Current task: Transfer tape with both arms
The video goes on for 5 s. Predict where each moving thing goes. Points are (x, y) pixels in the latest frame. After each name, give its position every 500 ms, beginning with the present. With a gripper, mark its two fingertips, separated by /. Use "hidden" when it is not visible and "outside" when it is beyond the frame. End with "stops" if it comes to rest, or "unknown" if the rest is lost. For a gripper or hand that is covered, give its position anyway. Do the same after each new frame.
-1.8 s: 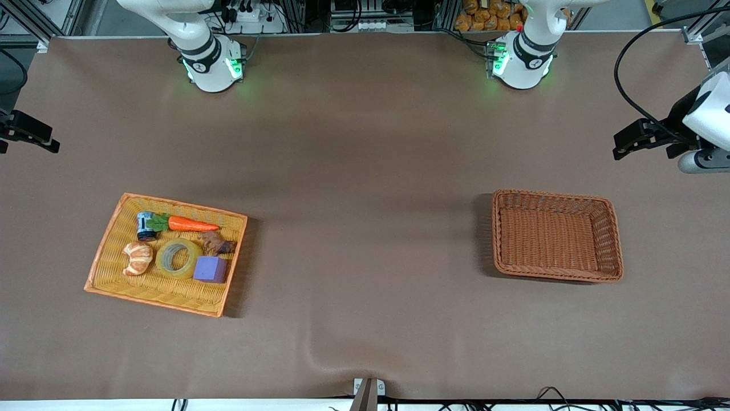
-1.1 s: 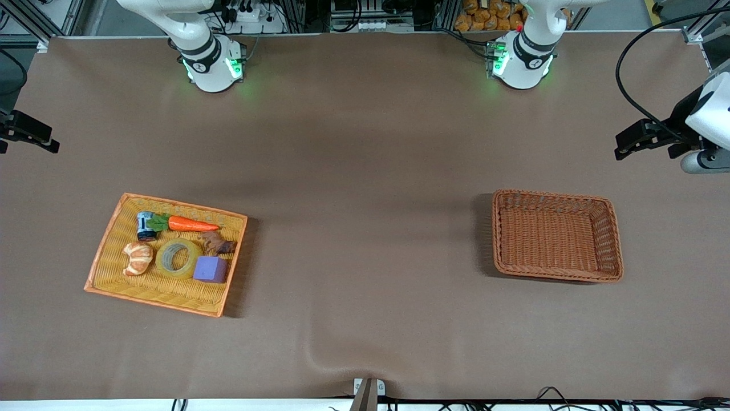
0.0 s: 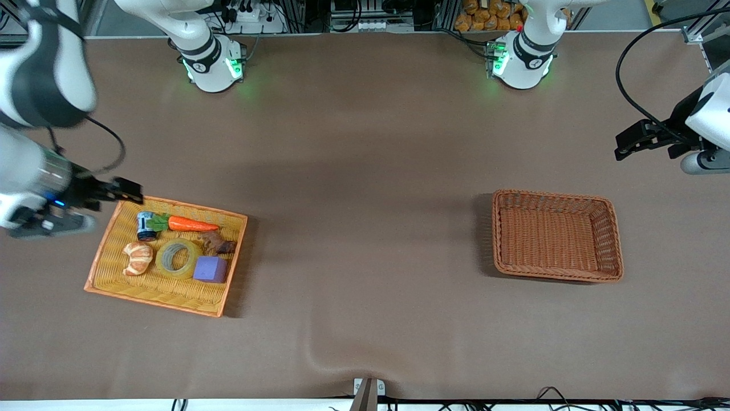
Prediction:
yellow tape roll: (179, 258) (179, 258) (179, 258) (179, 256) (193, 250) (287, 238) (358, 227) (371, 223) stops
robot's left gripper: (619, 157)/(667, 154) (618, 157)/(667, 155) (617, 157)/(666, 155) (617, 157)/(665, 155) (616, 158)/(665, 155) (617, 158)/(665, 155) (616, 158)/(664, 156) (616, 158)/(664, 156) (616, 158)/(664, 156) (604, 160)/(652, 159) (505, 184)/(547, 181)
robot's right gripper: (103, 209)/(143, 203) (156, 246)/(189, 232) (180, 259)/(206, 242) (189, 250)/(197, 246) (173, 237)/(180, 233) (298, 225)/(306, 223) (382, 216)/(389, 216) (378, 223)/(394, 221) (282, 229)/(319, 228) (158, 191)/(200, 194) (40, 147)/(87, 148)

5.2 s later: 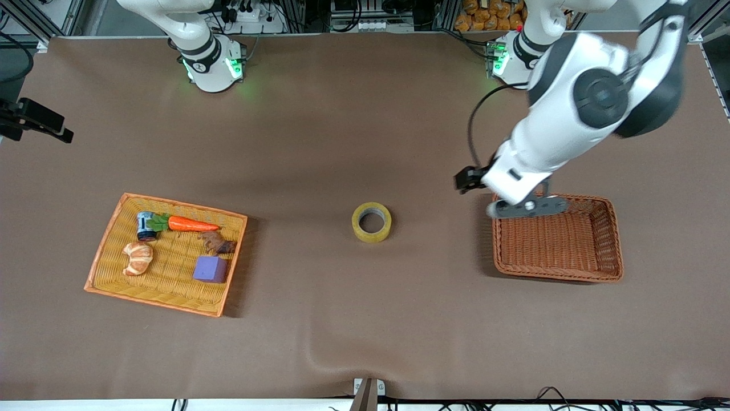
yellow tape roll: (371, 223) (371, 223) (371, 223) (371, 223) (371, 223) (396, 231) (462, 229) (528, 228) (557, 230) (555, 235) (553, 236)
robot's left gripper: (463, 191)/(503, 188) (390, 211)/(424, 206) (374, 223)/(405, 218) (374, 223)/(401, 220) (382, 223)/(389, 222) (408, 232)/(416, 231) (498, 233)/(507, 232) (546, 228)/(555, 228) (576, 232)/(584, 232) (564, 238)/(579, 239) (576, 246)/(610, 247)
robot's right gripper: (24, 138)/(71, 140) (11, 147)/(60, 145) outside/(47, 147) (14, 158)/(63, 156) (6, 157)/(54, 156) (11, 158)/(58, 157) (9, 158)/(56, 159) (6, 159)/(52, 160) stops

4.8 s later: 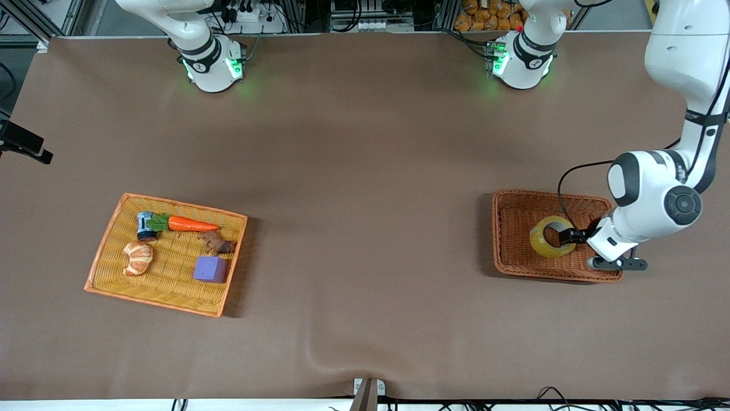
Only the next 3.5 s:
robot's left gripper: (563, 243)/(590, 244) (592, 237)/(630, 239) (623, 197)/(670, 201) (632, 171)/(681, 175) (624, 152)/(675, 156) (625, 146)/(676, 147) (624, 148)/(673, 145) (620, 146)/(668, 143)

